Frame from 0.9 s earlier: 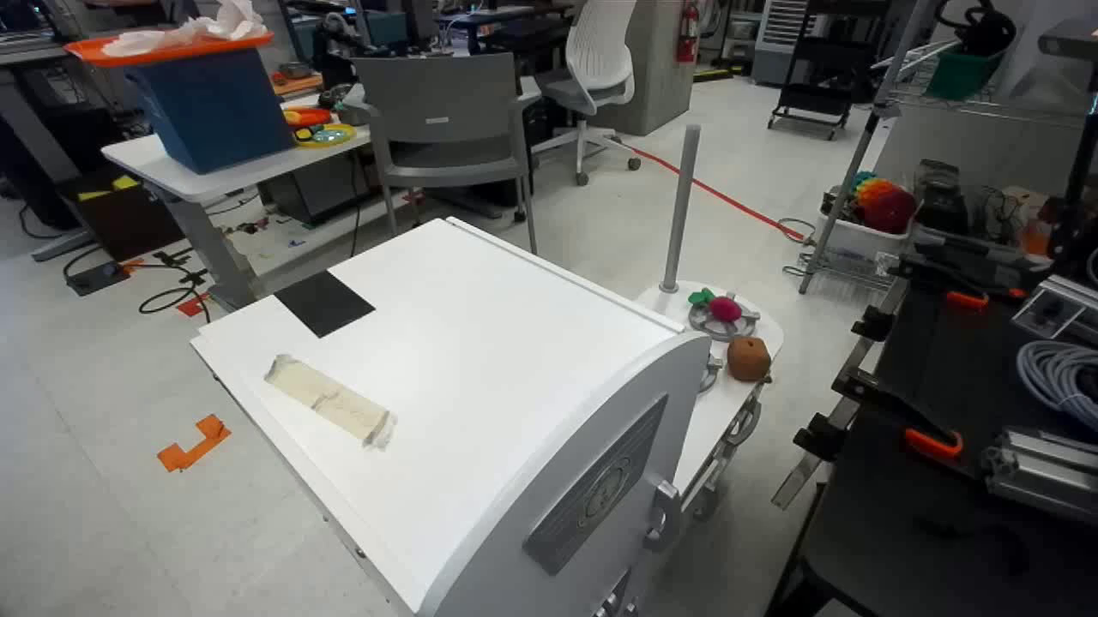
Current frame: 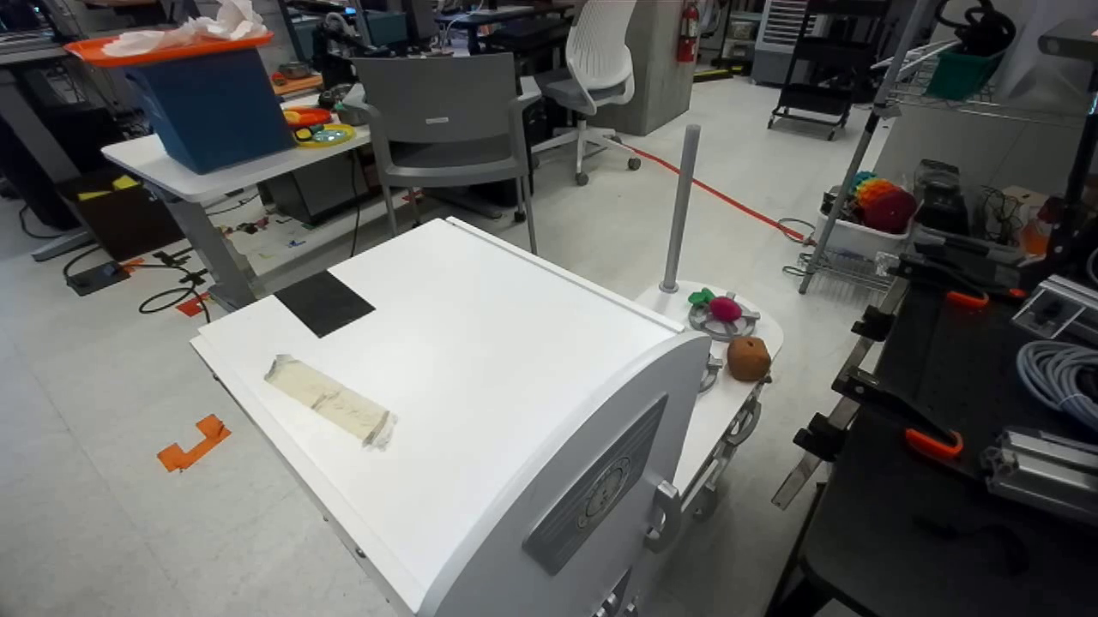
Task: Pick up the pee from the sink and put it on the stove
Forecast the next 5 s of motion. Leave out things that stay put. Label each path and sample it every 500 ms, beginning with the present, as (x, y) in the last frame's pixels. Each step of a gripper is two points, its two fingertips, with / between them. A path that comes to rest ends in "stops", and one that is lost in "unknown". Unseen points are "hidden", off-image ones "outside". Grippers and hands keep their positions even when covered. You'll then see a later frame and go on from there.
gripper: outside (869, 25)/(830, 29) (770, 193)/(726, 215) (716, 303)/(676, 330) (667, 360)/(633, 393) (644, 393)/(612, 427) (646, 421)/(618, 454) (629, 430)/(618, 445) (634, 432)/(628, 441) (665, 422)/(660, 431) (685, 390)/(679, 399)

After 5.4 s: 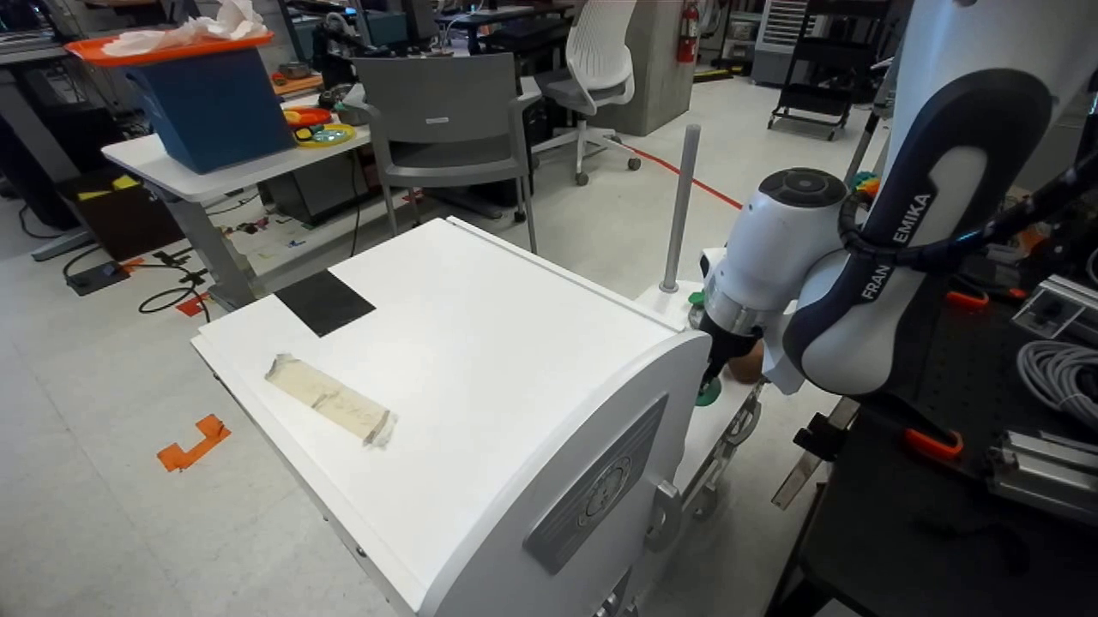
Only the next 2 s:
gripper: (704, 381)/(698, 390) (705, 372)/(698, 380) (701, 384)/(695, 391) (704, 397)/(698, 406) (709, 391)/(697, 412)

